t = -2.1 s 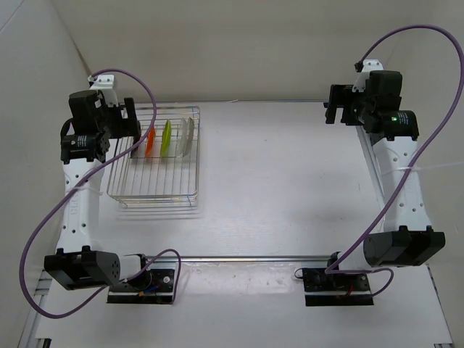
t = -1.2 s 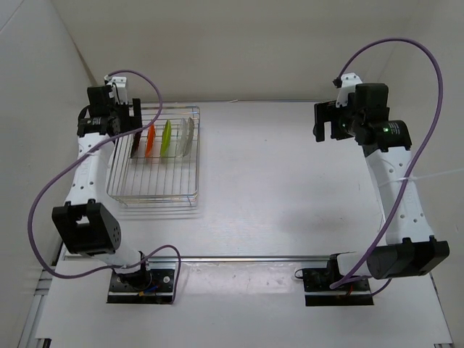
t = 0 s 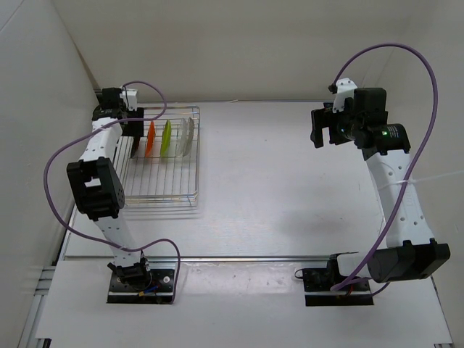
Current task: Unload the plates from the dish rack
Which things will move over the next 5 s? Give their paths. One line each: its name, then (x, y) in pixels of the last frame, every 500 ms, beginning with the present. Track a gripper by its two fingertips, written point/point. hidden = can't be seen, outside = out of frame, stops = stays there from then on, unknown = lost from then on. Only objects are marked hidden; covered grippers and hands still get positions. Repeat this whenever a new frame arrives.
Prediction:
black plate: (136, 139) (136, 139) (131, 130) (122, 109) hidden (258, 136) (269, 135) (279, 137) (294, 140) (297, 137) (294, 140)
robot's left gripper: (127, 133)/(142, 134) (135, 131)/(136, 131) (136, 128)/(137, 128) (137, 101)/(138, 101) (227, 150)/(228, 151) (269, 162)/(269, 163) (275, 159)/(275, 159) (272, 144)/(269, 165) (195, 136)/(204, 159) (145, 105)/(169, 117) (135, 113)/(160, 122)
robot's right gripper: (312, 136)/(339, 129) (312, 137)/(339, 129) (312, 137)/(339, 129) (313, 130)/(341, 122) (307, 108)/(328, 104) (280, 118)/(293, 113) (279, 119)/(285, 117) (281, 118)/(281, 118) (311, 128)/(311, 128) (312, 130)/(312, 130) (308, 135)/(313, 136)

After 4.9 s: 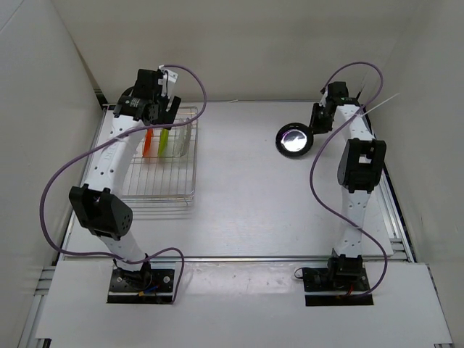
orange plate: (148, 138) (148, 138) (148, 138) (148, 138) (148, 138) (148, 136) (147, 121) (200, 124) (256, 132) (259, 130) (289, 118)
robot's left gripper: (139, 112)/(164, 121) (126, 119)/(151, 124) (138, 121)/(160, 124) (145, 128)/(153, 129) (148, 130)/(150, 129) (150, 129)/(150, 129) (153, 110)/(154, 110) (213, 137)/(213, 138) (260, 156)/(260, 156) (265, 154)/(265, 154) (248, 138)/(249, 162)
robot's right gripper: (308, 132)/(313, 133) (304, 135)/(320, 138) (320, 103)/(345, 107) (313, 119)/(336, 122) (312, 119)/(335, 122) (311, 119)/(335, 122) (312, 118)/(335, 120) (294, 113)/(311, 114) (270, 128)/(282, 125) (276, 126)/(277, 126) (303, 118)/(303, 118)

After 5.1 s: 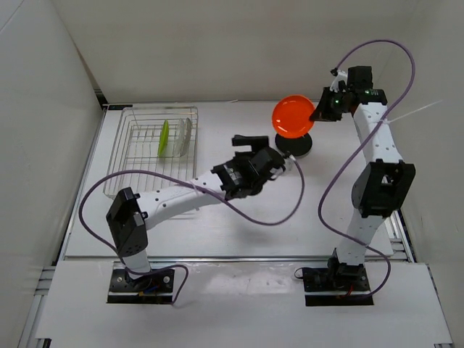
orange plate: (294, 117) (304, 132) (303, 135) (294, 140) stops
green plate: (164, 138) (164, 138) (164, 138) (164, 138) (164, 138) (164, 138) (164, 138) (164, 136) (181, 129) (229, 142) (256, 133)
robot's left gripper: (238, 137)/(241, 161) (160, 118)/(181, 131) (162, 118)/(185, 127) (160, 118)/(184, 127) (148, 125)/(171, 127) (156, 136)/(174, 137) (164, 137)/(167, 137) (167, 135)/(168, 135) (182, 125)/(183, 125) (225, 167)/(225, 168) (251, 151)/(251, 152)
robot's right gripper: (310, 119)/(310, 119) (321, 135)/(321, 135) (318, 136)/(319, 137) (316, 136)/(320, 137) (306, 133)/(326, 136) (299, 131)/(319, 130) (297, 132)/(317, 131) (297, 133)/(317, 132) (297, 129)/(317, 128) (282, 127)/(297, 125) (271, 137)/(279, 134)

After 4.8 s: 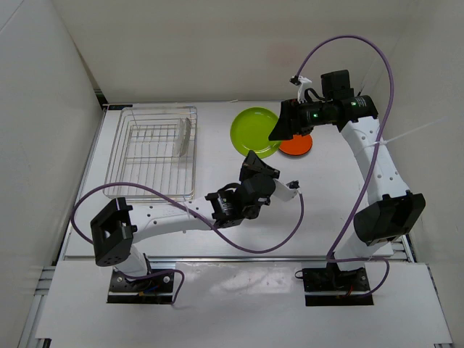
green plate: (256, 133) (256, 134) (256, 135) (258, 137) (287, 128) (302, 131) (301, 133) (296, 137) stops
robot's left gripper: (252, 152)/(252, 152) (252, 153)/(251, 154) (255, 155)/(254, 157) (254, 146)/(252, 157) (249, 136)/(250, 159) (161, 90)/(183, 105) (163, 119)/(186, 129) (165, 126)/(188, 132) (165, 128)/(187, 131) (162, 133)/(181, 134) (172, 135)/(180, 135)
robot's right gripper: (269, 137)/(282, 133) (275, 135)/(277, 134) (277, 134)/(277, 134) (278, 133)/(278, 133) (302, 125)/(302, 125) (321, 135)/(321, 135) (320, 134)/(320, 134) (310, 135)/(317, 135) (308, 130)/(330, 132) (300, 126)/(322, 127) (297, 126)/(319, 126)

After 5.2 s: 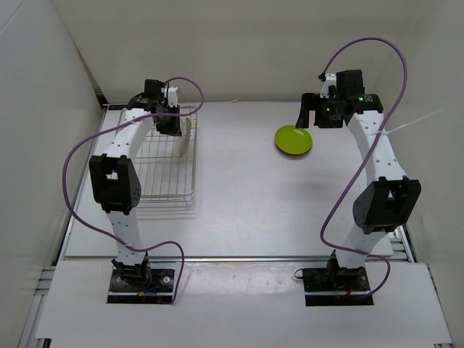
clear plate: (179, 138) (178, 137) (173, 133) (176, 128) (214, 131) (255, 136) (263, 138) (276, 146) (295, 169) (298, 177) (296, 181)
robot's left gripper: (177, 135)/(180, 135) (180, 135)/(180, 135) (177, 128)/(177, 128) (182, 127)/(182, 127) (232, 166)/(232, 166) (253, 161)/(253, 161) (258, 159)/(258, 159) (245, 151)/(244, 174) (148, 93)/(173, 106) (152, 99)/(178, 108) (153, 100)/(178, 109)
robot's right gripper: (297, 126)/(319, 126) (297, 126)/(319, 126) (297, 126)/(319, 126) (297, 126)/(319, 126) (285, 119)/(302, 118) (271, 126)/(285, 124) (276, 132)/(276, 132) (297, 150)/(297, 150) (319, 172)/(319, 172) (316, 181)/(316, 181) (313, 184)/(314, 185)

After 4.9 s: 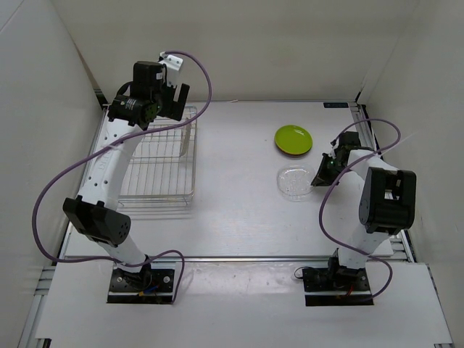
smoky translucent plate: (186, 137) (186, 137) (186, 137) (186, 137) (186, 137) (186, 137) (188, 131) (196, 116) (238, 119) (256, 128) (265, 136)
robot's left gripper: (153, 100)/(178, 109) (157, 110)/(182, 118) (162, 122)/(185, 124) (179, 143)/(197, 142) (184, 137)/(194, 136) (189, 135)/(190, 135) (189, 132)/(189, 132) (206, 130)/(207, 131) (237, 142)/(237, 142) (254, 152)/(254, 153) (260, 159)/(259, 160)
robot's right gripper: (313, 184)/(314, 184) (309, 181)/(317, 186) (322, 153)/(345, 160) (321, 153)/(343, 158) (319, 153)/(340, 158) (318, 153)/(338, 159) (317, 153)/(337, 159) (310, 150)/(329, 155) (285, 136)/(303, 133) (283, 133)/(302, 129) (283, 130)/(298, 126)

